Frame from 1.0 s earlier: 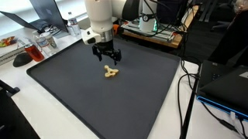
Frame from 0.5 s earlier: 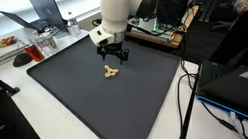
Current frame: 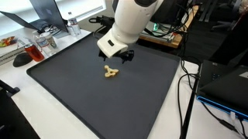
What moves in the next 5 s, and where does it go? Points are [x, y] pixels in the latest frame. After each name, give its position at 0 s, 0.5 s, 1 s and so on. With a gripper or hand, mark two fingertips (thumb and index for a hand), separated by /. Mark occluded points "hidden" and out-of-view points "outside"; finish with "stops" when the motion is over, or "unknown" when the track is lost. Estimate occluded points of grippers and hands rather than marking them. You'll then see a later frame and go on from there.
human hand: outside outside outside outside outside outside outside outside [234, 6]/[231, 15] [243, 18]/[239, 28] outside
gripper: [105, 59]/[121, 62] [107, 70]/[124, 70] [108, 71]/[126, 73] [113, 64]/[130, 71] [115, 54]/[132, 62] [114, 49]/[129, 54] [114, 46]/[128, 49] [107, 41]/[120, 41] [96, 35]/[108, 35] [85, 35]/[97, 34] [78, 42]/[91, 40]

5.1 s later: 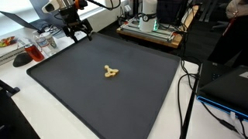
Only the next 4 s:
gripper: [78, 42]/[90, 40] [74, 49]/[88, 46] [77, 59]/[93, 56] [80, 64]/[98, 64] [85, 64]/[101, 68] [90, 62]/[105, 70] [102, 56]/[116, 67] [110, 47]/[124, 57] [120, 34]/[134, 42]

